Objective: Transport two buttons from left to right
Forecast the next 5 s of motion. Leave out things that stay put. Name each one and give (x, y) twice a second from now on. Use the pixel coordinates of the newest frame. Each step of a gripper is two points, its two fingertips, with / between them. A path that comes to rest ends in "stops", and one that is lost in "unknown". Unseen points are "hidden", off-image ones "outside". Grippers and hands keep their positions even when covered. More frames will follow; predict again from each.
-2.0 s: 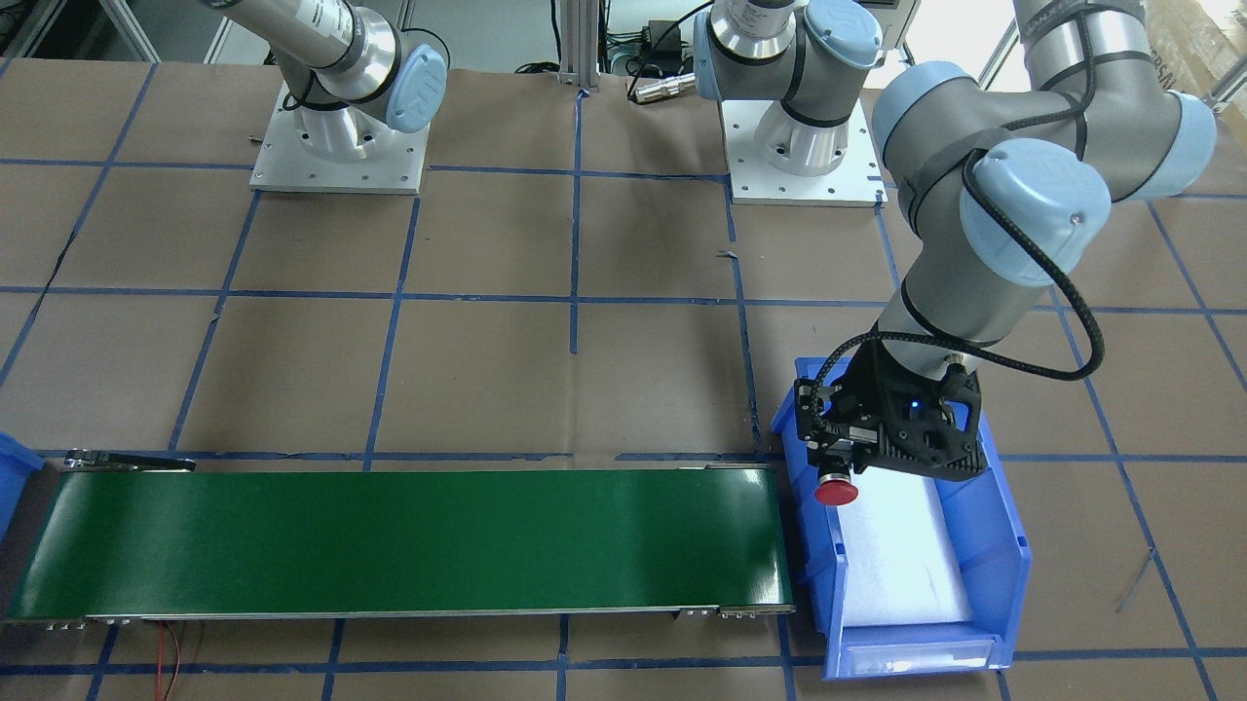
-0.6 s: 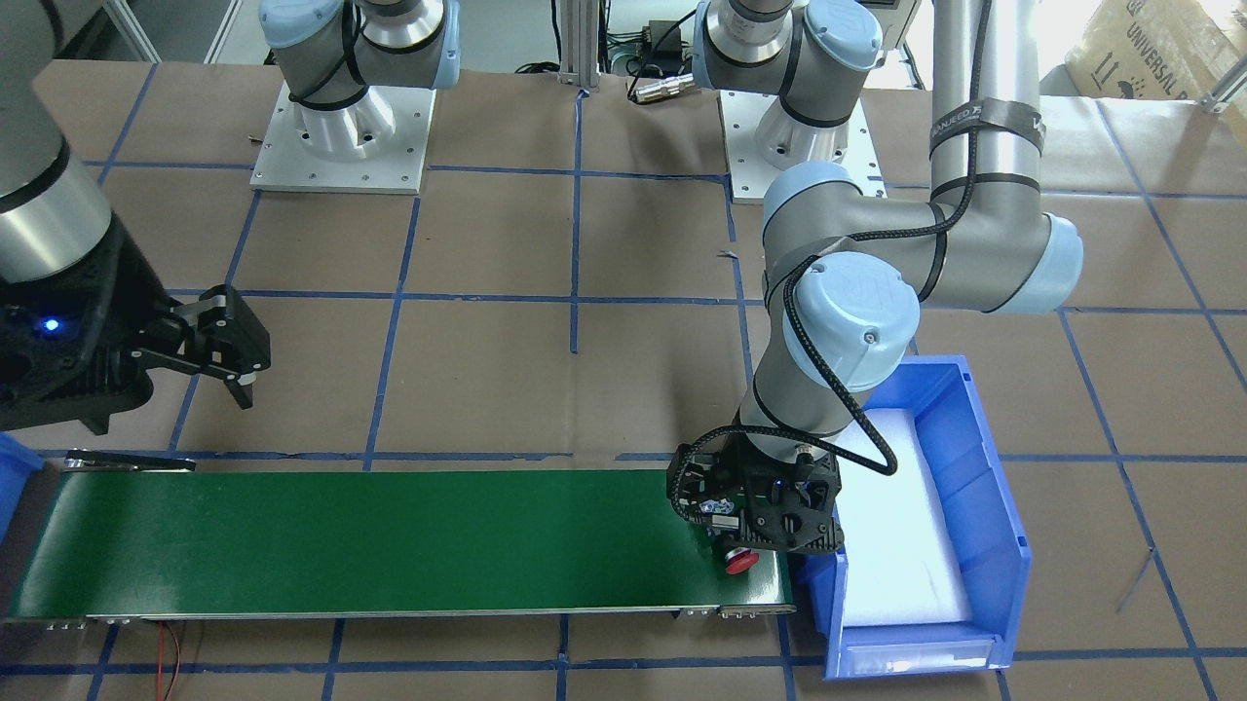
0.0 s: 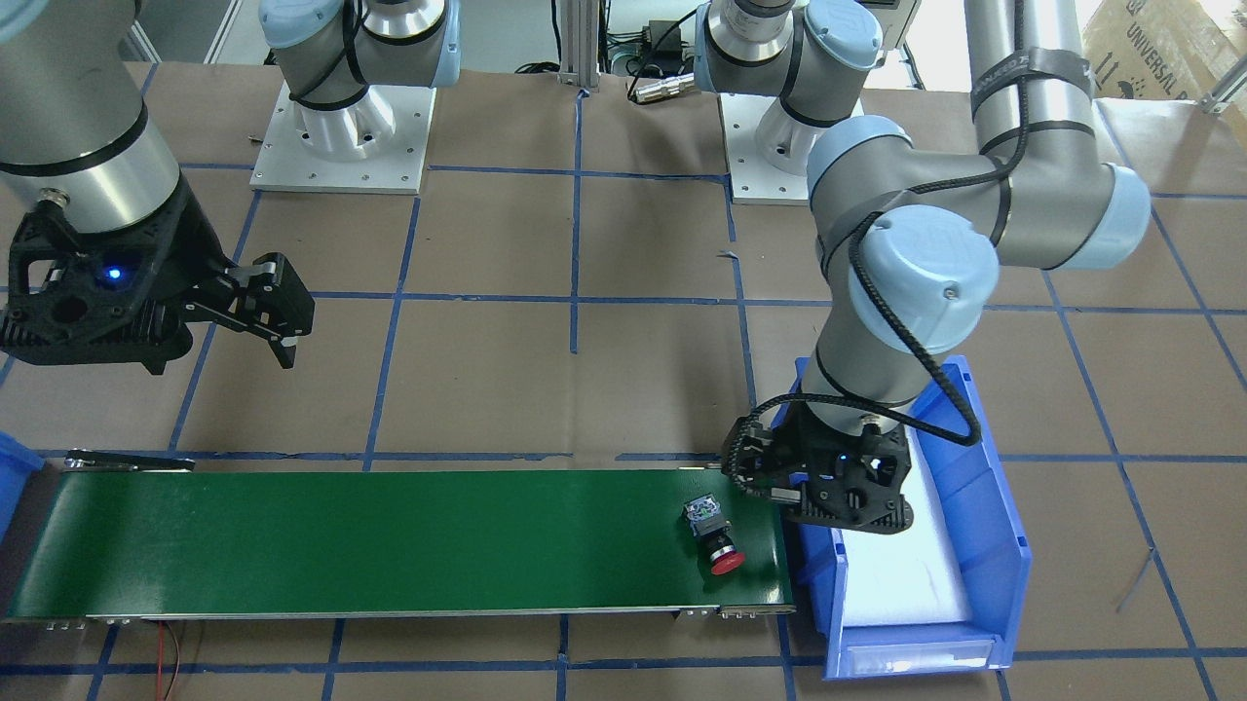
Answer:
red-capped push button: (713, 535) (701, 535) (689, 535) (677, 535) (665, 536) (652, 536) (640, 537) (627, 537) (614, 537) (602, 537) (588, 537)
robot's left gripper: (836, 501)/(746, 490) (914, 445)/(823, 426) (923, 424)/(831, 402) (934, 404)/(839, 384) (943, 341)/(846, 330) (944, 297)/(847, 291) (945, 292)/(848, 286) (945, 291)/(848, 285) stops

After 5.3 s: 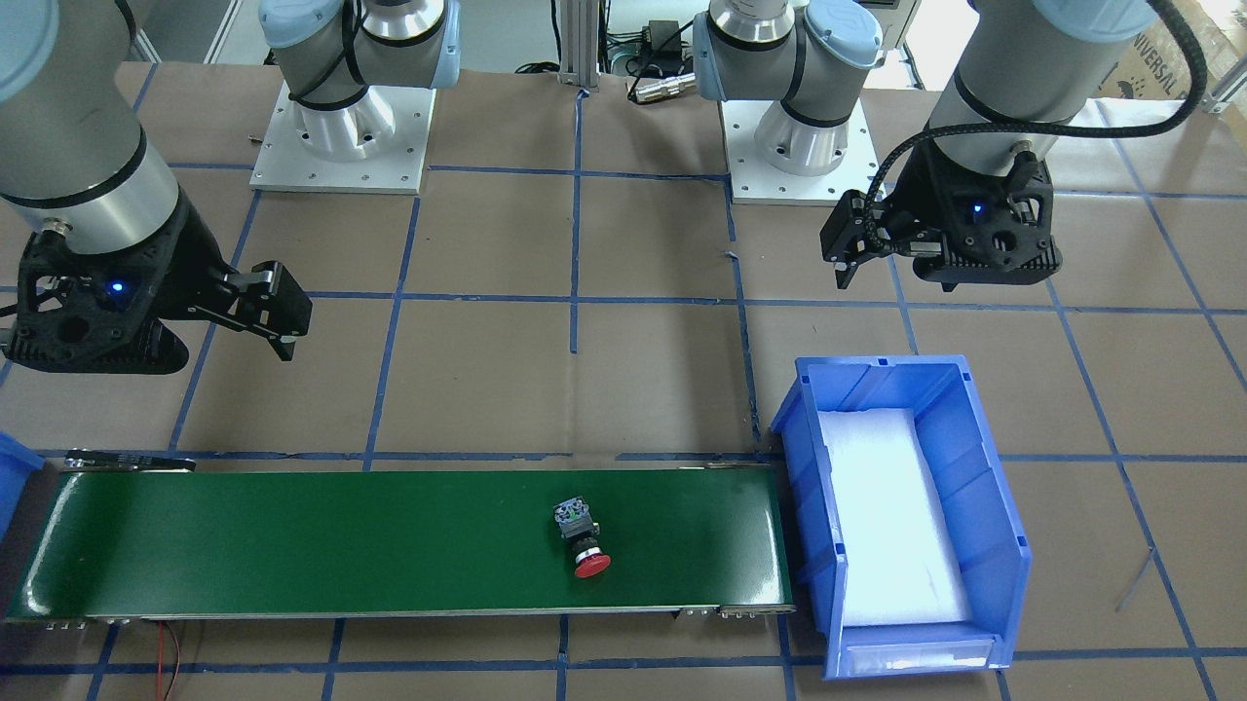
red-capped push button: (581, 537) (569, 537) (555, 537) (542, 537) (528, 537) (516, 539) (503, 540) (492, 541) (481, 541) (360, 543) (239, 544)
robot's right gripper: (286, 352)/(173, 351) (285, 353)/(173, 352) (286, 353)/(173, 352) (292, 354)/(181, 354) (340, 395)/(236, 400) (453, 460)/(363, 474) (495, 500)/(412, 524) (504, 514)/(427, 541) (499, 511)/(427, 537) (477, 522)/(441, 535) (389, 544)/(351, 554)

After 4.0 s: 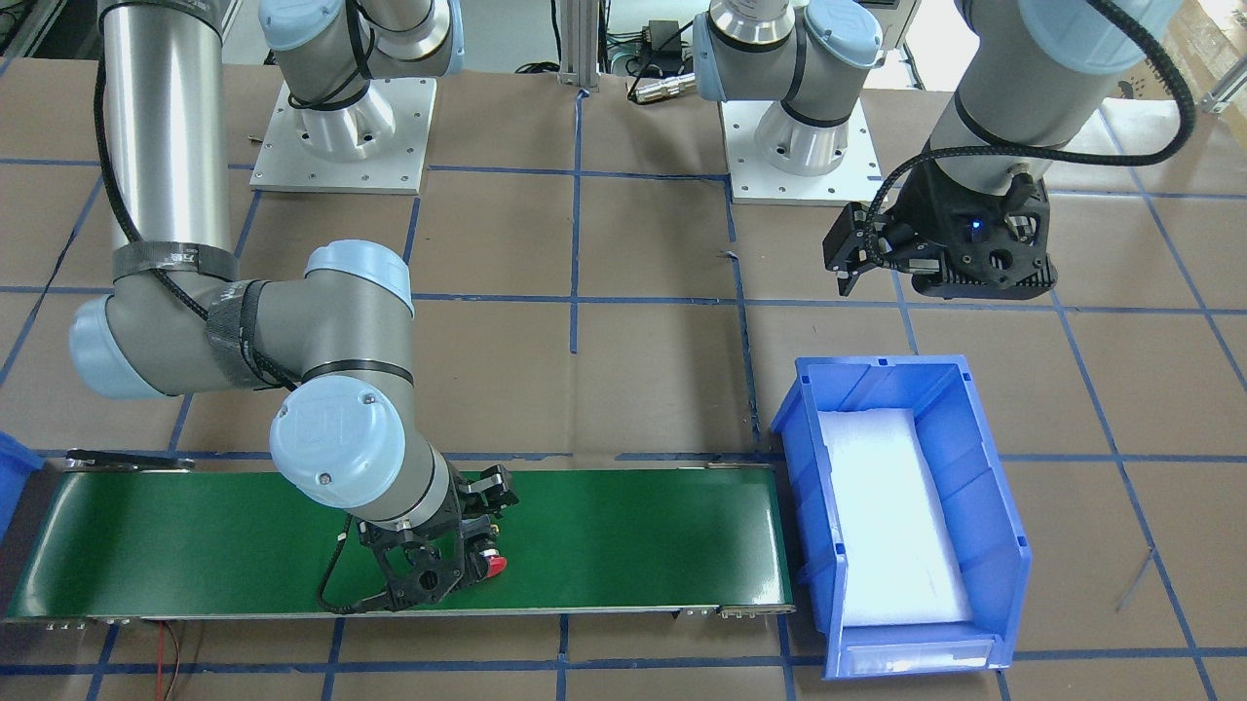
red-capped push button: (483, 541) (363, 543) (242, 544) (121, 545) hidden hidden hidden hidden hidden hidden hidden
robot's right gripper: (500, 511)/(427, 537) (478, 522)/(440, 535) (393, 544)/(355, 554) (164, 523)/(122, 528) outside outside outside outside outside outside outside

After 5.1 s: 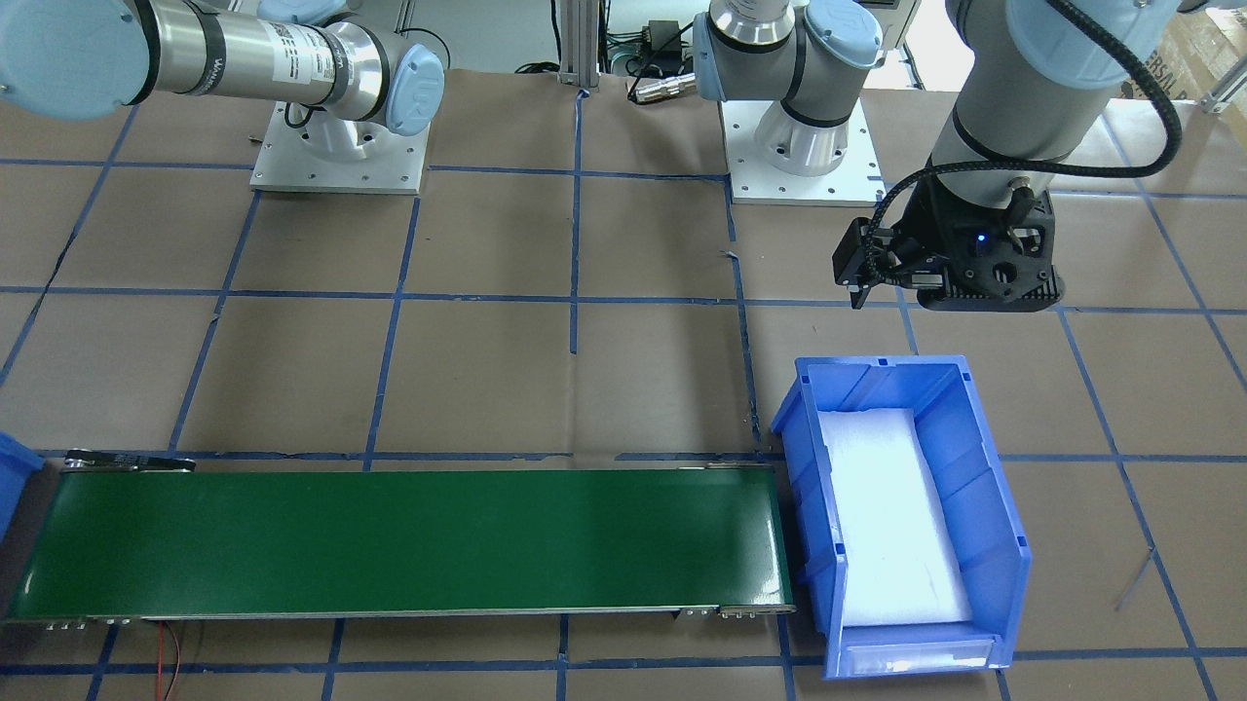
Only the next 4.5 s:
robot's left gripper: (954, 303)/(859, 302) (954, 306)/(859, 306) (956, 322)/(860, 322) (944, 353)/(847, 350) (931, 389)/(835, 384) (937, 390)/(841, 387) (936, 341)/(841, 339) (933, 306)/(839, 304) stops
robot's right gripper: outside outside outside outside (151, 469)/(13, 526) (293, 338)/(183, 383) (298, 249)/(188, 271) stops

